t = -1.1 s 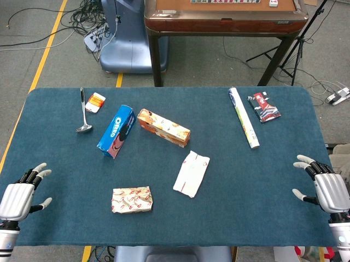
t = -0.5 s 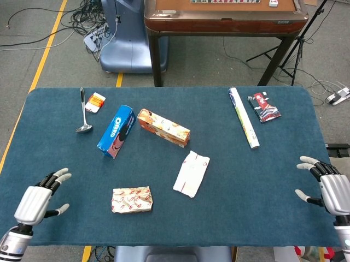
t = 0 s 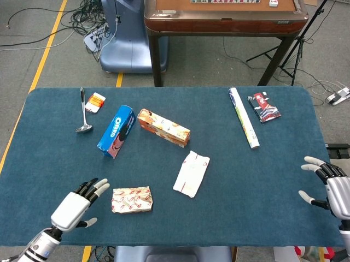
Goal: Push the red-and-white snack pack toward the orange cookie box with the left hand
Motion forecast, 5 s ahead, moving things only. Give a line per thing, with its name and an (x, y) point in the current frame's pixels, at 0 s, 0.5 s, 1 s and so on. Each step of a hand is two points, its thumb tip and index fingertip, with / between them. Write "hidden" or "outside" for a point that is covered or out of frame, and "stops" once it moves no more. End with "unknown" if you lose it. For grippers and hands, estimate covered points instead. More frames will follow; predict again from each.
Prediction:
red-and-white snack pack: (132, 200) (132, 200) (132, 200) (134, 198) (140, 190) (147, 182) (150, 179) (150, 180) (150, 178) (150, 168) (149, 158)
left robot hand: (97, 219)/(109, 185) (114, 222)/(131, 189) (120, 217)/(137, 186) (124, 212)/(140, 181) (130, 203)/(145, 172) (136, 194)/(152, 163) (140, 191)/(155, 161) (143, 196)/(159, 166) (149, 190)/(164, 160) (151, 179)/(164, 148) (152, 169)/(164, 139)
right robot hand: (299, 191)/(301, 166) (303, 192)/(306, 167) (305, 192)/(309, 166) (306, 192)/(310, 166) (306, 192)/(310, 166) (307, 191)/(311, 166) (308, 191)/(312, 166) (309, 192)/(314, 166) (312, 192)/(317, 166) (313, 192)/(319, 166) (314, 192)/(320, 166)

